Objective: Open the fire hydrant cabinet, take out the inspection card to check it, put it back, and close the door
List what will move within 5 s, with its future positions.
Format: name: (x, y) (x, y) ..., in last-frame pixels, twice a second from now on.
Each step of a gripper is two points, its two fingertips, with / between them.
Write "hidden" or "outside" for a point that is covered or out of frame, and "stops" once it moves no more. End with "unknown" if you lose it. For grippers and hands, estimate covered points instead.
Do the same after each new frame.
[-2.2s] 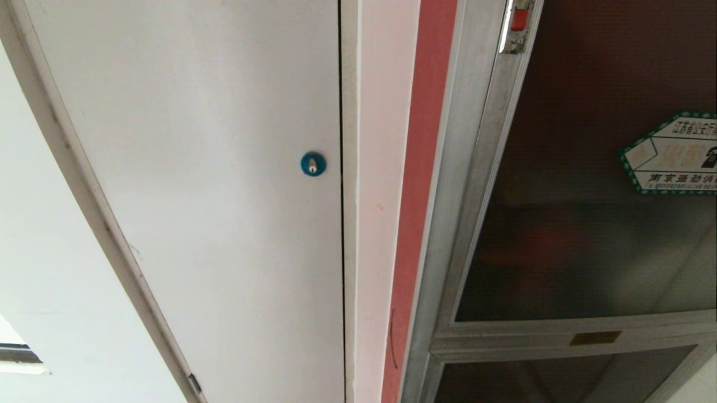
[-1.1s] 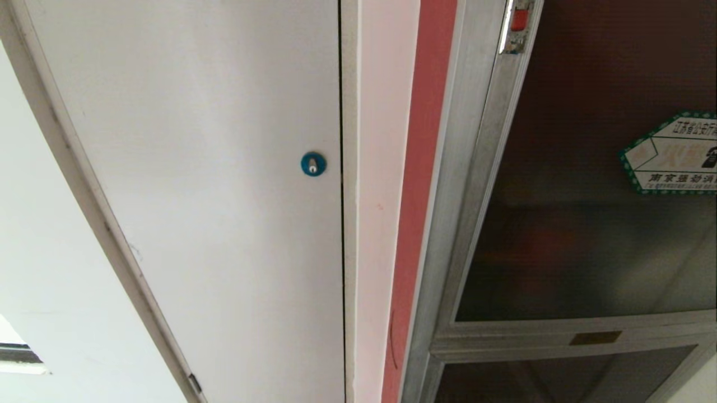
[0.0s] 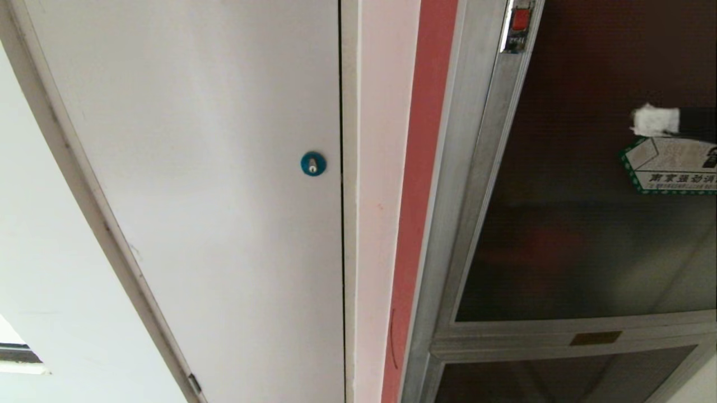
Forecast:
right gripper: (634, 118)/(634, 129) (568, 64)/(568, 74) (522, 27)/(522, 37) (512, 16)/(512, 26) (507, 22)/(507, 31) (507, 35)/(507, 44) (513, 21)/(513, 31) (503, 42)/(503, 52) (534, 22)/(531, 33) (528, 8)/(524, 19) (505, 1)/(501, 9)

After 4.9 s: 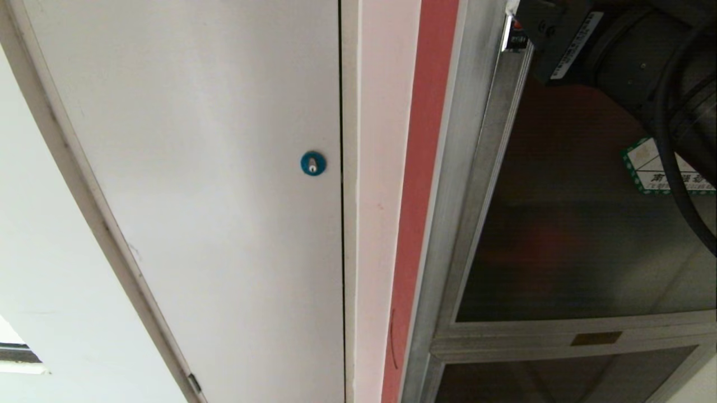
right gripper: (511, 1)/(506, 11) (491, 0)/(486, 3) (488, 0)/(484, 0) (486, 0)/(482, 0) (531, 0)/(522, 0) (576, 0)/(561, 1) (580, 0)/(559, 12) (537, 0)/(522, 5) (512, 0)/(498, 0) (504, 0)/(488, 0) (511, 0)/(495, 0)

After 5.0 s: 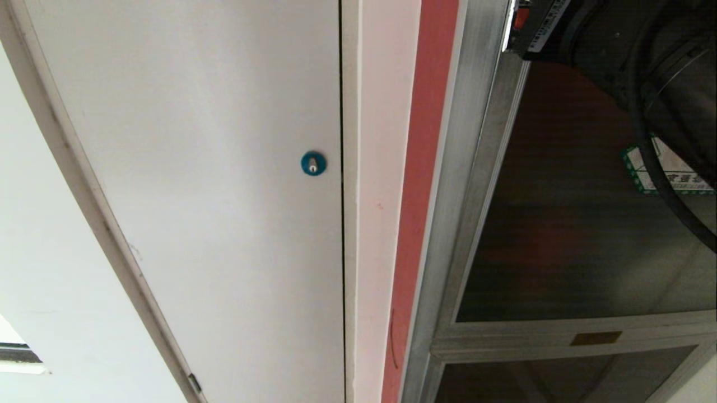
metal-framed fire hydrant cabinet door: (596, 170) (601, 176) (606, 181) (610, 184) stops
right gripper: (511, 0)/(495, 0) (547, 0)/(531, 0) (576, 0)/(561, 0) (595, 0)/(579, 0) (612, 0)/(596, 0) (648, 0)/(622, 0) (652, 0)/(622, 6) outside outside outside outside

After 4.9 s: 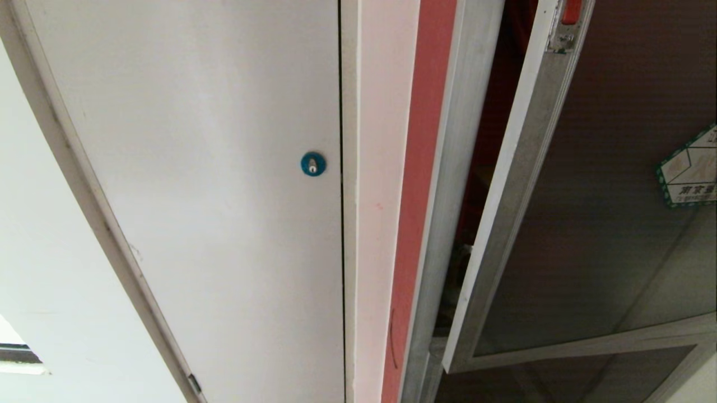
left gripper: outside outside outside outside outside outside outside (85, 280)/(90, 289) (325, 221)/(327, 229) (430, 208)/(430, 214) (461, 210)/(461, 217)

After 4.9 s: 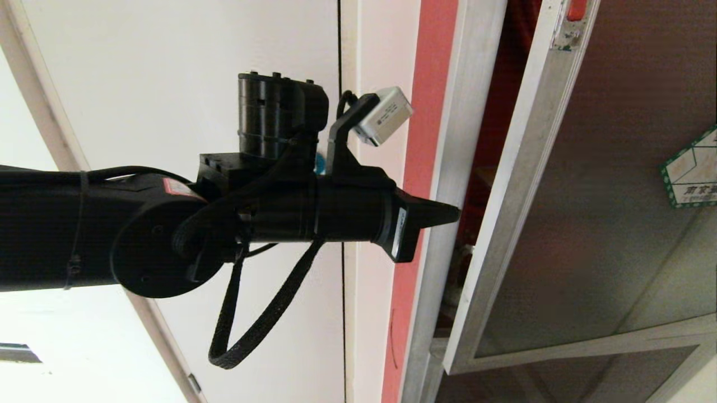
metal-framed fire hydrant cabinet door: (611, 187) (611, 187) (616, 195) (637, 240) (668, 311) (700, 372) (690, 374) stops
left gripper: (458, 209)/(458, 217) (480, 211)/(480, 219) (506, 224)/(506, 231) (566, 266)/(564, 276) (646, 319)/(647, 332) (700, 361)/(707, 378) (562, 333)/(564, 344) (381, 279)/(381, 287) outside outside outside

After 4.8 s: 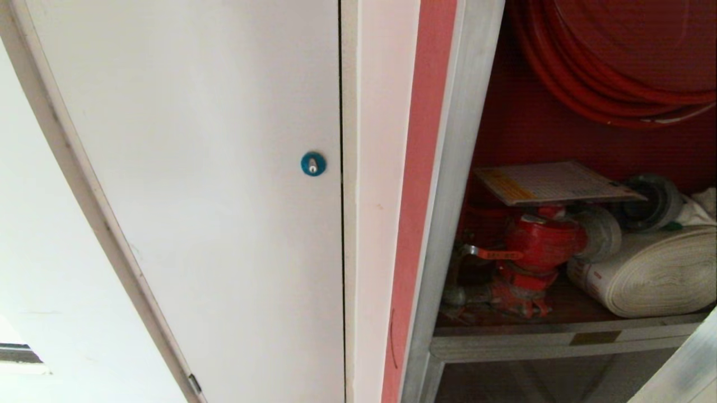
metal-framed fire hydrant cabinet door: (690, 374) (690, 374) (690, 374) (690, 374) (690, 374) (690, 374) (690, 374) (690, 374) (680, 343) (643, 231) (612, 148)

